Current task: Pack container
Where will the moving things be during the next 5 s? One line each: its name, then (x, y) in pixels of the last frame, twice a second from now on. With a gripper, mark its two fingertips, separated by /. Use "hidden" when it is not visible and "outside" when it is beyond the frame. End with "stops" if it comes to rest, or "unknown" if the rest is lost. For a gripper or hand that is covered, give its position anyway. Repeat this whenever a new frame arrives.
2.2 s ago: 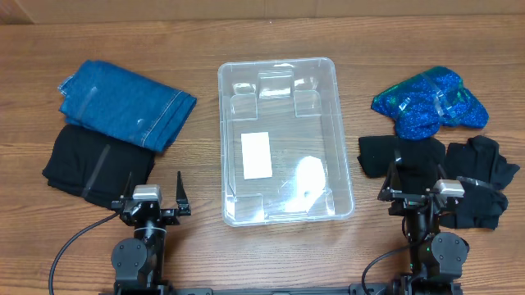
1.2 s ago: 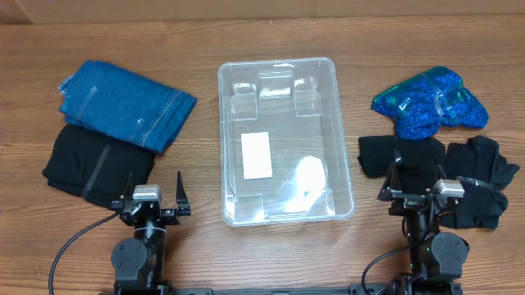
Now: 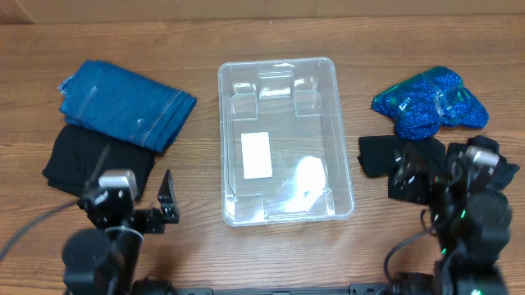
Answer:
sparkly blue-green garment: (430, 102) (430, 102) (430, 102) (427, 102) (425, 101) (371, 105) (317, 110) (271, 115) (268, 128) (269, 134) (269, 134)
robot's left gripper: (116, 173)/(169, 172) (131, 132)/(183, 137) (131, 116)/(181, 120) (130, 114)/(181, 118) (105, 117)/(159, 115) (99, 119)/(153, 115) stops
robot's right gripper: (406, 148)/(450, 158) (406, 99)/(448, 112) (439, 113)/(463, 139) (425, 103)/(440, 125) (446, 90)/(447, 90) (330, 98)/(331, 97) (281, 116)/(282, 116) (272, 114)/(272, 113) (284, 114)/(317, 97) (364, 68)/(411, 73) (413, 142)/(432, 176)

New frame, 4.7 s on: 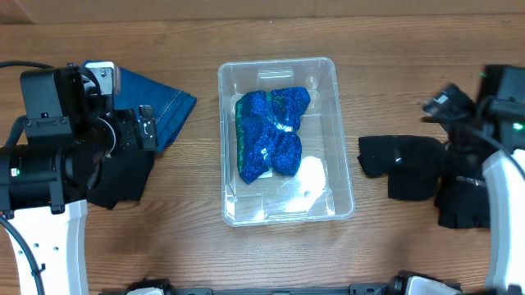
small black taped garment: (404, 164) (404, 164) (401, 142) (342, 120) (294, 115) (306, 117) stops
bunched black taped garment: (475, 182) (475, 182) (475, 182) (475, 182) (475, 182) (475, 182) (475, 182) (474, 182) (469, 152) (395, 126) (287, 162)
robot's right gripper: (433, 108)/(462, 142) (403, 145)/(420, 179) (395, 154)/(397, 158) (344, 93)/(346, 92) (296, 116)/(312, 107) (303, 104)/(342, 93) (507, 116)/outside (489, 168)/(520, 198) (463, 165)/(464, 166) (381, 93)/(383, 92) (289, 178)/(290, 175)

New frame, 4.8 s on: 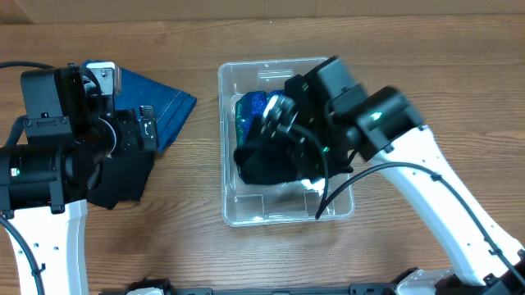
bunched black taped garment: (288, 157) (287, 170) (285, 183) (285, 189) stops
large folded black garment: (98, 166) (98, 166) (98, 166) (98, 166) (100, 166) (107, 145) (185, 134) (270, 142) (279, 175) stops
robot's left gripper: (102, 123)/(155, 119) (102, 123)/(155, 119) (102, 124)/(155, 120) (51, 175)/(91, 141) (79, 199)/(102, 168) (111, 167)/(112, 165) (222, 108)/(225, 109) (257, 136)/(259, 140) (278, 170)/(278, 174) (261, 117)/(277, 155) (280, 140)/(313, 165)
robot's right gripper: (289, 155)/(290, 152) (290, 187)/(291, 185) (286, 158)/(315, 129) (370, 114)/(416, 111) (368, 113)/(414, 111) (367, 113)/(412, 111) (375, 109)/(421, 111) (454, 110)/(492, 138) stops

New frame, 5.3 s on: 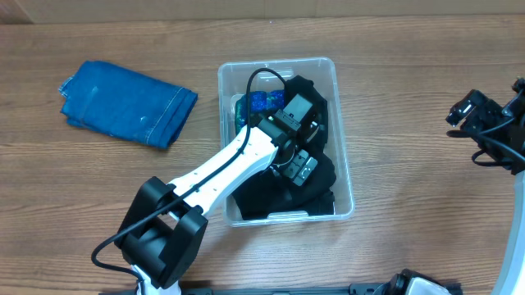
folded blue jeans: (128, 103) (128, 103) (128, 103) (129, 102) (130, 101) (137, 102) (177, 102) (254, 104) (286, 131) (278, 138) (283, 142)
robot's left gripper: (269, 152)/(302, 173) (261, 148)/(300, 167) (252, 165)/(291, 176) (128, 104)/(166, 77) (104, 145)/(124, 115) (121, 113)/(125, 105) (136, 104)/(138, 100) (250, 107)/(256, 106) (260, 128)/(281, 125) (230, 83)/(262, 85) (291, 119)/(306, 122)

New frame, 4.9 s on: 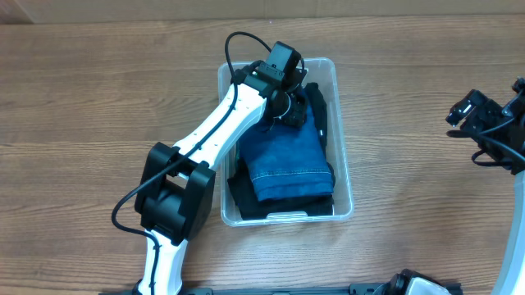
robot's left gripper: (291, 118)/(305, 121) (216, 69)/(264, 76) (105, 106)/(149, 84) (91, 124)/(141, 107) (99, 194)/(149, 177) (101, 194)/(150, 177) (101, 194)/(150, 177) (101, 194)/(150, 177) (101, 194)/(150, 177) (104, 203)/(152, 186) (111, 170)/(157, 162)
robot's right gripper: (452, 111)/(490, 140) (455, 110)/(493, 138) (469, 78)/(508, 105) (413, 89)/(462, 95) (395, 172)/(445, 174) (395, 182)/(445, 187) (387, 176)/(433, 177) (372, 168)/(415, 164) stops

